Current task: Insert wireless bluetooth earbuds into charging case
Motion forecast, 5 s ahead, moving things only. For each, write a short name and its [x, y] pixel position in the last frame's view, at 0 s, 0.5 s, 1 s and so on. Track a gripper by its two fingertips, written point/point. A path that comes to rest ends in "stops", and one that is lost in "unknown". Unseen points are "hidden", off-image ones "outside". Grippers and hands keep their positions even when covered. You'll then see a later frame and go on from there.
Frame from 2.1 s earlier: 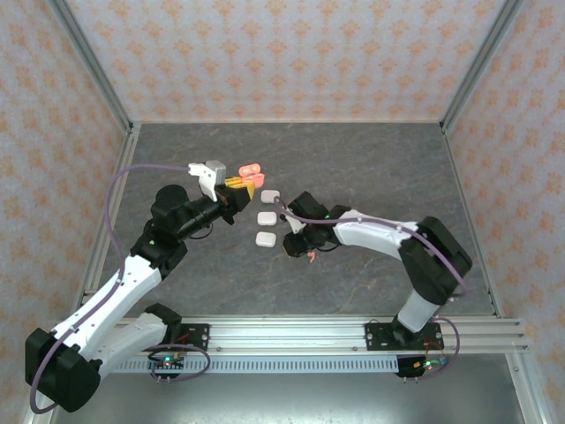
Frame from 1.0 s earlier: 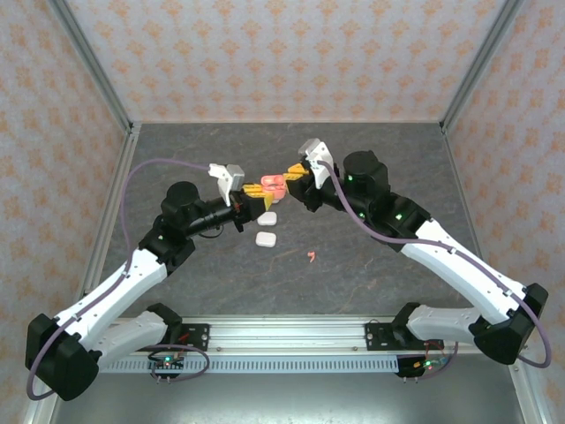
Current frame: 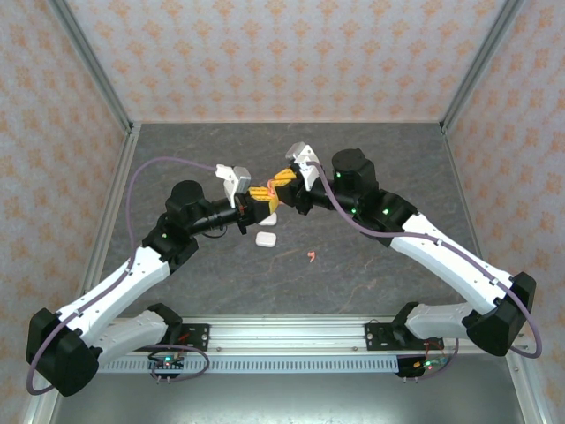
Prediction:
pink earbud: [311, 256] [311, 256] [311, 256] [311, 256] [311, 256] hidden hidden hidden hidden [310, 185] [301, 186]
robot's right gripper: [270, 186]/[272, 180] [269, 192]/[273, 184] [271, 184]/[281, 165] [299, 178]/[315, 164] [306, 217]/[323, 210] [304, 250]/[317, 247] [303, 256]/[312, 254] [306, 255]/[311, 254] [306, 230]/[311, 228] [310, 188]/[314, 184] [293, 183]/[296, 178]

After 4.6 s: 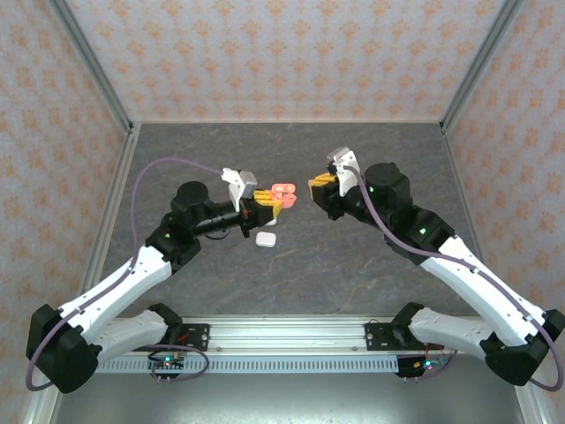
pink earbud: [310, 185] [299, 187] [294, 189] [292, 192] [291, 195] [291, 195] [292, 196] [292, 196] [291, 196] [291, 195] hidden
robot's right gripper: [308, 185]/[312, 180] [293, 183]/[296, 178] [291, 189]/[295, 184] [290, 193]/[293, 188] [288, 196]/[291, 190] [292, 194]/[295, 189] [292, 195]/[295, 190] [291, 200]/[294, 193] [291, 203]/[297, 190] [301, 198]/[313, 173] [288, 202]/[292, 184]

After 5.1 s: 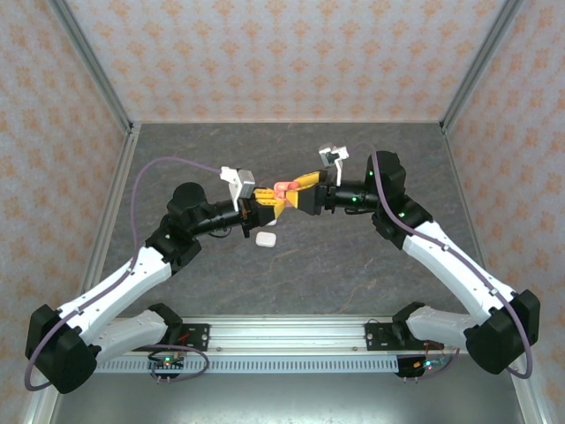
pink charging case: [286, 195] [286, 197] [280, 213] [268, 245] [261, 262] stops
robot's left gripper: [282, 197]/[284, 201] [281, 196]/[283, 200] [276, 204]/[279, 207] [264, 244]/[267, 245] [259, 261]/[262, 262] [262, 261]/[265, 261] [254, 264]/[266, 263] [235, 245]/[256, 245] [191, 187]/[220, 186] [161, 196]/[191, 195] [167, 200]/[195, 199]
robot's right gripper: [288, 201]/[292, 184] [296, 206]/[298, 188] [312, 192]/[333, 170] [314, 183]/[340, 171] [314, 183]/[340, 171] [313, 183]/[340, 171] [314, 186]/[341, 172] [326, 186]/[356, 176] [381, 205]/[415, 206] [373, 201]/[405, 200] [379, 193]/[410, 194]

